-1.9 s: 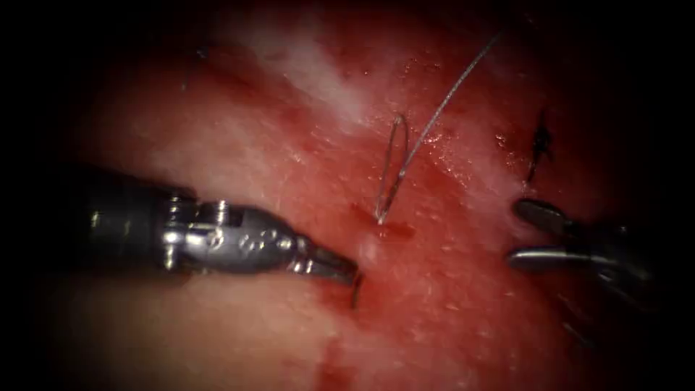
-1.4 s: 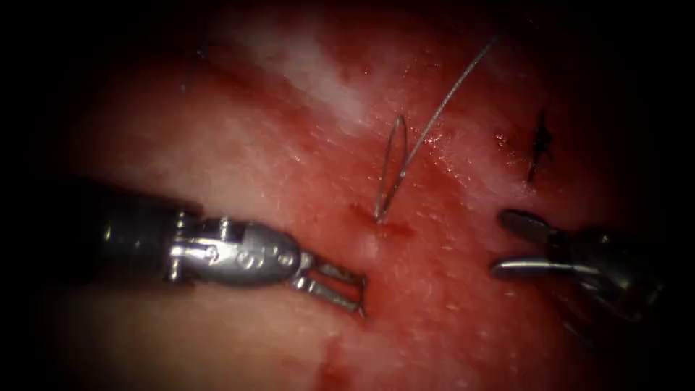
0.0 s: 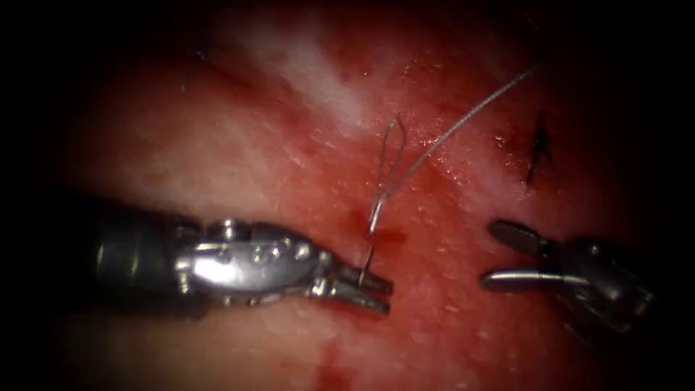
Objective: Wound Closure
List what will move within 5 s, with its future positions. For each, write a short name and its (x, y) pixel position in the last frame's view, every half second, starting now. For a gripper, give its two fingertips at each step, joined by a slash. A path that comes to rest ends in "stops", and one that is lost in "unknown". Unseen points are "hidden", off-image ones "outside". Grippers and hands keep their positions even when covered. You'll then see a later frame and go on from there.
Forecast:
curved suture needle: (369, 247) (351, 305) (334, 274) (313, 251) (289, 254) (281, 266) (268, 253) (247, 204) (226, 154) (206, 118) (185, 101)
gray suture thread: (426, 137) (431, 151) (427, 153) (420, 158) (409, 163) (408, 161) (408, 155) (409, 144) (411, 133) (403, 124) (381, 117)
left gripper: (392, 288)/(389, 308) (379, 345)/(372, 367) (363, 321)/(355, 350) (342, 306)/(331, 341) (316, 320)/(303, 362) (307, 331)/(295, 374) (291, 314)/(280, 355) (265, 254)/(257, 290) (239, 194)/(233, 225) (216, 151)/(211, 177) (198, 131)/(194, 156)
right gripper: (489, 227)/(481, 280) (488, 230)/(480, 283) (485, 233)/(478, 290) (460, 235)/(450, 296) (383, 230)/(366, 293) (362, 246)/(354, 275) (352, 253)/(347, 270) (359, 248)/(346, 286) (365, 243)/(345, 302) (374, 241)/(350, 311) (385, 242)/(363, 310)

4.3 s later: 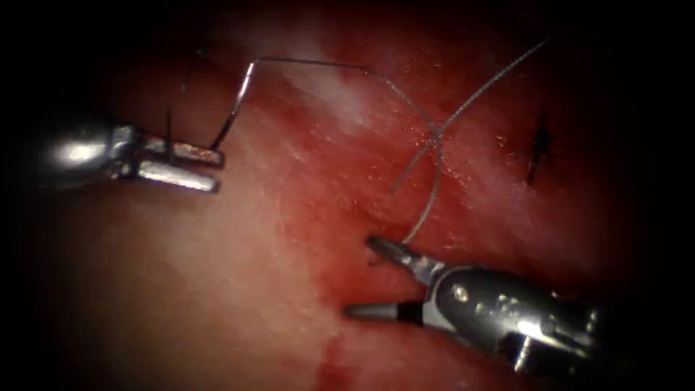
curved suture needle: (214, 125) (194, 108) (183, 98) (183, 99) (183, 112) (186, 131) stops
gray suture thread: (412, 126) (390, 120) (373, 118) (371, 135) (366, 177) (341, 195) (316, 172) (316, 171) (316, 169) (313, 181) (311, 193)
left gripper: (224, 159)/(218, 186) (205, 139)/(201, 165) (196, 129)/(192, 154) (197, 132)/(194, 158) (196, 147)/(193, 172) (199, 167)/(195, 193) stops
right gripper: (369, 240)/(344, 312) (381, 241)/(358, 310) (372, 250)/(358, 294) (363, 284)/(360, 294) (383, 319)/(381, 330) outside (361, 346)/(344, 383) (365, 291)/(347, 344) (369, 236)/(351, 305) (357, 280)/(344, 329) (345, 324)/(337, 354)

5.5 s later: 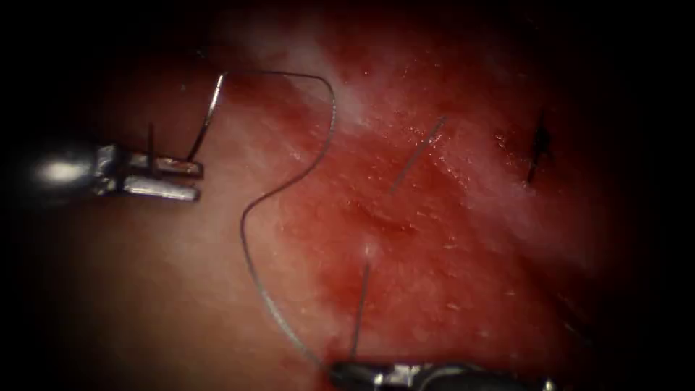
curved suture needle: (190, 133) (190, 133) (190, 133) (190, 133) (190, 133) (190, 133) (187, 130) (184, 142) (182, 159) (181, 168) (181, 168)
gray suture thread: (308, 205) (301, 208) (293, 210) (289, 212) (289, 212) (289, 207) (288, 204) (294, 199) (302, 195) (307, 192) (307, 192)
left gripper: (203, 171)/(199, 195) (204, 170)/(200, 195) (204, 170)/(200, 195) (204, 169)/(201, 194) (203, 170)/(200, 195) (203, 171)/(200, 195) (199, 166)/(195, 191) (164, 163)/(161, 183) (123, 161)/(120, 174) (141, 106)/(150, 143) (231, 49)/(250, 115)
right gripper: (332, 368)/(330, 378) (375, 294)/(366, 319) (418, 219)/(403, 260) (439, 152)/(421, 195) (410, 139)/(399, 166) (405, 126)/(400, 137) (422, 109)/(399, 142) (441, 113)/(415, 154) (460, 122)/(436, 166) (478, 130)/(456, 178) (491, 146)/(467, 194)

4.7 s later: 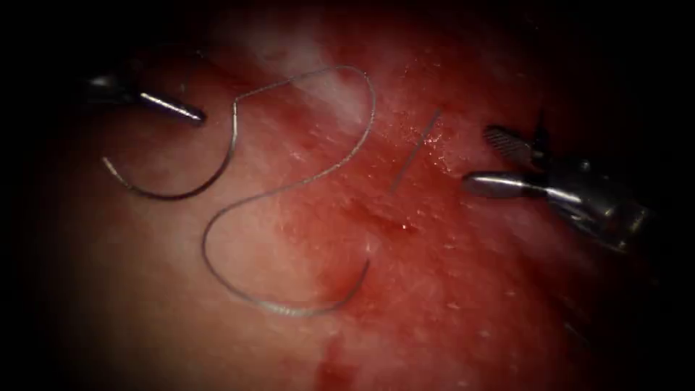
curved suture needle: (181, 168) (181, 168) (181, 168) (164, 164) (146, 164) (122, 188) (131, 171) (171, 118) (179, 93) (170, 101) (150, 148)
gray suture thread: (307, 192) (307, 192) (307, 192) (301, 193) (294, 198) (287, 218) (296, 213) (318, 185) (307, 183) (316, 186) (366, 186)
left gripper: (185, 53)/(204, 117) (262, 47)/(281, 114) (298, 55)/(317, 118) (294, 64)/(303, 98) (289, 73)/(289, 84) (281, 81)/(281, 95) (311, 66)/(311, 84) (361, 18)/(359, 34) (350, 8)/(347, 22) (328, 27)/(326, 40) (316, 74)/(315, 87)
right gripper: (485, 133)/(463, 181) (494, 154)/(470, 203) (492, 156)/(468, 206) (494, 161)/(470, 213) (481, 168)/(460, 215) (411, 185)/(405, 199) (286, 168)/(282, 177) (171, 208)/(168, 219) (136, 254)/(134, 268) (159, 245)/(151, 270) (242, 158)/(220, 206)

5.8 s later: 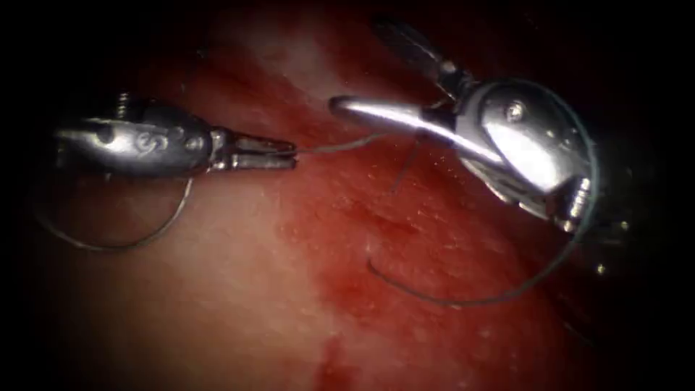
curved suture needle: (117, 223) (134, 202) (151, 182) (164, 176) (157, 229) (150, 282) (149, 268) (149, 254) (181, 158) (248, 35) hidden
gray suture thread: (447, 186) (432, 193) (417, 200) (406, 206) (412, 208) (418, 211) (409, 202) (400, 193) (400, 168) (402, 141) (397, 152)
left gripper: (295, 148)/(295, 163) (319, 131)/(319, 146) (343, 114)/(342, 129) (361, 112)/(360, 128) (359, 174)/(356, 190) (356, 236)/(353, 252) (355, 220)/(352, 236) (354, 204)/(352, 219) outside outside outside
right gripper: (375, 20)/(330, 104) (351, 80)/(319, 164) (327, 141)/(308, 224) (318, 184)/(308, 263) (369, 156)/(350, 218) (419, 127)/(392, 174) (407, 124)/(389, 154) (394, 121)/(387, 134) (398, 151)/(393, 159) (394, 195)/(388, 203) (387, 244)/(380, 252)

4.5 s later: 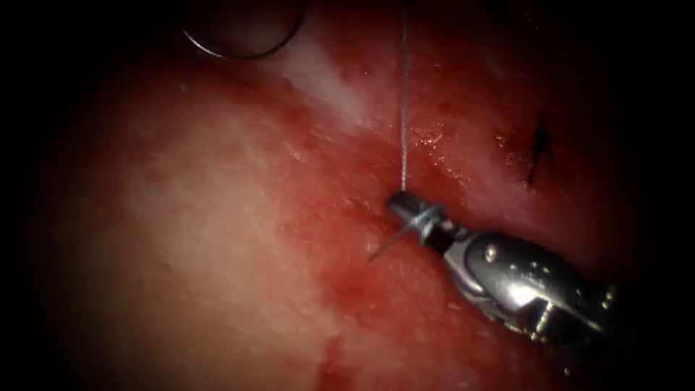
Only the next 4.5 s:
curved suture needle: (248, 35) hidden hidden hidden hidden hidden hidden (170, 81) (144, 164) (143, 228)
gray suture thread: (402, 141) (397, 152) (395, 159) (391, 171) (388, 183) (384, 195) (392, 188) (393, 181) (385, 190) (387, 210)
left gripper: outside outside outside outside outside outside outside outside (313, 76)/(314, 91) (325, 153)/(324, 167)
right gripper: (394, 195)/(388, 203) (387, 244)/(380, 252) (377, 288)/(369, 298) (365, 315)/(358, 326) (354, 339)/(347, 350) (342, 362)/(336, 373) (385, 362)/(363, 385) (409, 322)/(387, 346) (392, 230)/(387, 240) (382, 166)/(378, 176)

